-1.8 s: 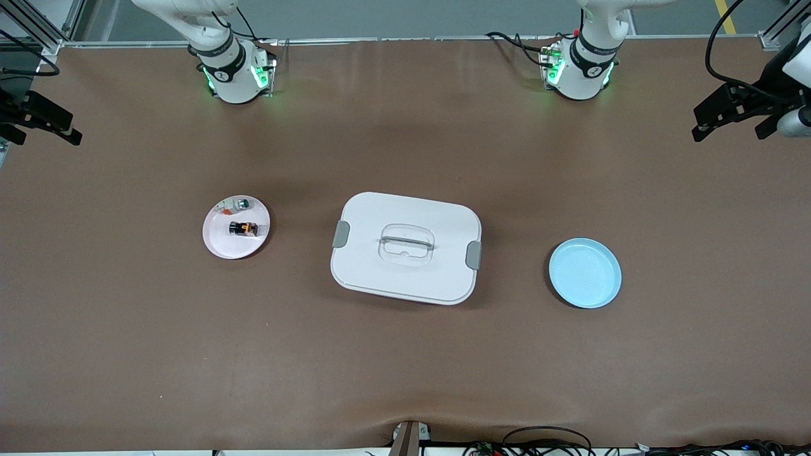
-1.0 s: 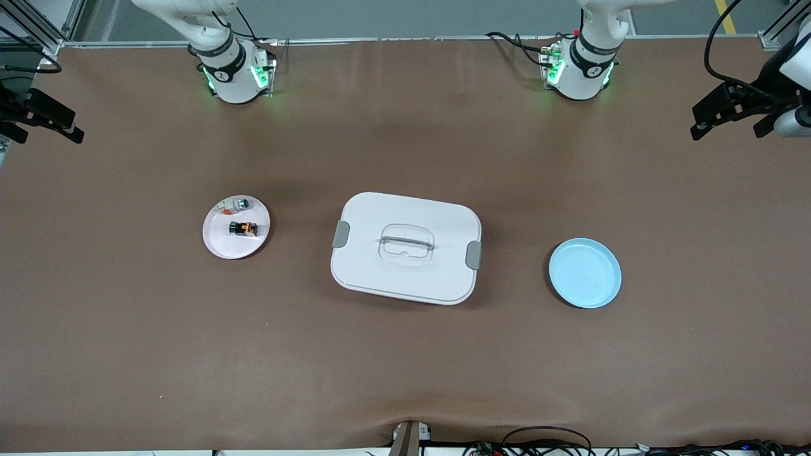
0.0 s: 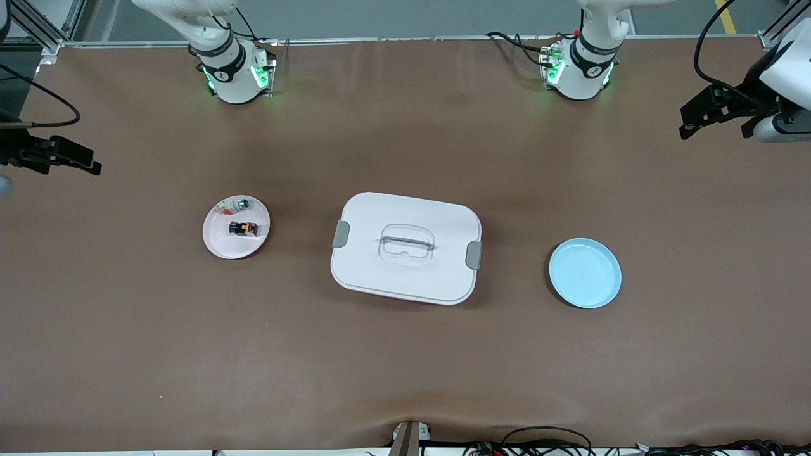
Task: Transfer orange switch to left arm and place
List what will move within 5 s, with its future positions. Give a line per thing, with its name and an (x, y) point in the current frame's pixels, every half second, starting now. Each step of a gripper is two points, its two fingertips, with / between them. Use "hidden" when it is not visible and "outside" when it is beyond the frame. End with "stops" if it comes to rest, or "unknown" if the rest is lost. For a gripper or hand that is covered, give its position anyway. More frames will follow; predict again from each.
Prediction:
robot's left gripper: (684, 135)/(740, 133) (684, 135)/(740, 133) (683, 138)/(738, 137) (681, 145)/(736, 144) (679, 149)/(734, 148) (678, 156)/(733, 155) stops
robot's right gripper: (51, 169)/(99, 170) (83, 194)/(127, 194) (136, 210)/(175, 210) (184, 211)/(220, 215) (201, 213)/(237, 218) (209, 218)/(244, 223) (216, 221)/(250, 225) (217, 224)/(250, 230) (222, 227)/(255, 232) stops

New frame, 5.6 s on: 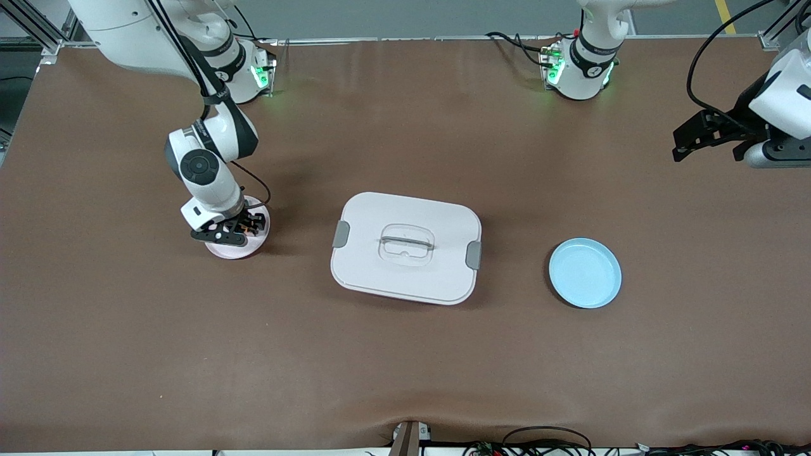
black and orange switch: (243, 229) (248, 228) (254, 226) (267, 226) (310, 228) (369, 233) (433, 240) (471, 237) (487, 243) stops
robot's left gripper: (677, 157)/(732, 156) (677, 159)/(731, 158) (674, 158)/(729, 158) (648, 153)/(699, 156) (620, 159)/(663, 167) (581, 152)/(622, 166) (535, 155)/(576, 166) (511, 183)/(549, 195) (517, 198)/(554, 215) (513, 216)/(543, 231) (500, 235)/(528, 247)
robot's right gripper: (228, 227)/(254, 230) (226, 227)/(250, 231) (219, 221)/(244, 229) (247, 216)/(269, 230) (299, 209)/(311, 233) (366, 211)/(374, 242) (436, 218)/(440, 250) (478, 214)/(479, 245) (493, 223)/(489, 254) stops

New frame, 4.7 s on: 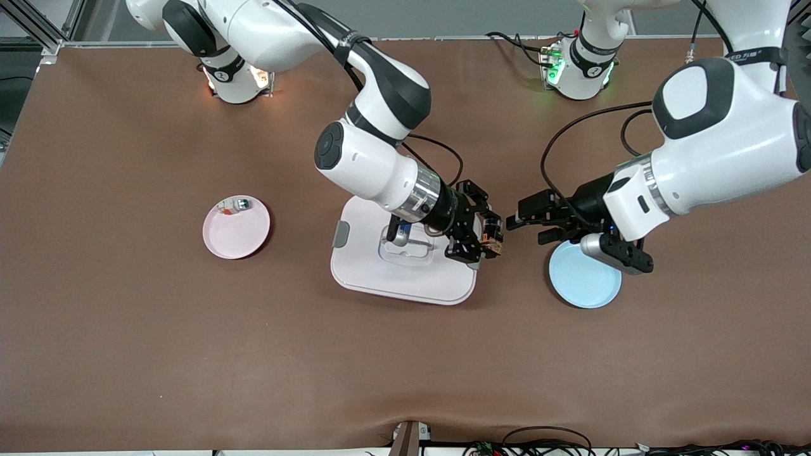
black and orange switch: (492, 244) (493, 246) (494, 247) (494, 248) (506, 251) (518, 254) (534, 258) (555, 263) (576, 267) (589, 271) (590, 272)
robot's left gripper: (509, 225)/(538, 238) (492, 233)/(520, 245) (483, 231)/(508, 244) (483, 234)/(504, 244) (484, 235)/(499, 243) (498, 241)/(514, 250) (554, 249)/(570, 256) (593, 264)/(609, 271) (590, 260)/(602, 272) (590, 263)/(596, 277) (591, 266)/(596, 284)
robot's right gripper: (497, 222)/(493, 255) (499, 223)/(495, 256) (500, 224)/(495, 256) (500, 226)/(495, 258) (500, 226)/(495, 259) (499, 220)/(492, 264) (470, 208)/(478, 249) (410, 202)/(437, 232) (309, 207)/(352, 212) (217, 214)/(263, 201) (126, 199)/(175, 190)

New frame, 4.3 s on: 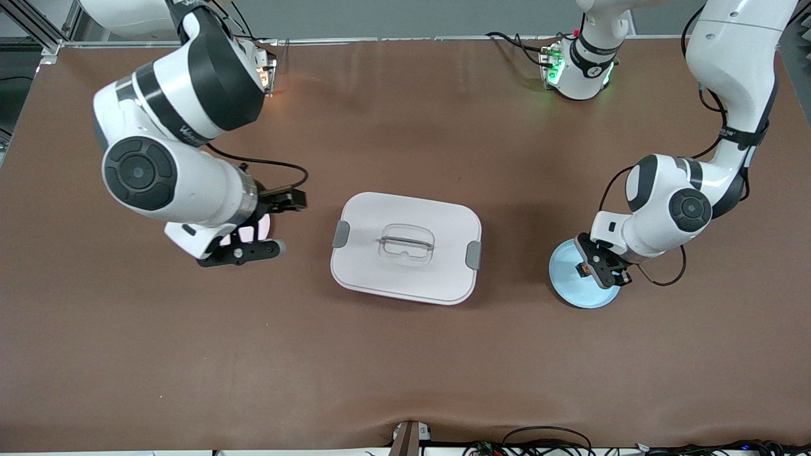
robot's left gripper: (588, 259)/(597, 274) (592, 265)/(597, 280) (594, 263)/(603, 293) (612, 258)/(635, 292) (631, 224)/(677, 245) (659, 189)/(714, 195) (671, 179)/(728, 180) (680, 163)/(738, 163) (674, 147)/(731, 148) (675, 134)/(732, 134) (681, 133)/(737, 133)
robot's right gripper: (253, 212)/(299, 205) (166, 207)/(213, 195) (98, 195)/(149, 190) (69, 194)/(121, 193) (42, 191)/(95, 193) (39, 179)/(94, 178) (32, 175)/(88, 173) (33, 178)/(88, 176) (45, 160)/(98, 159) (54, 155)/(106, 154) (60, 151)/(109, 149)

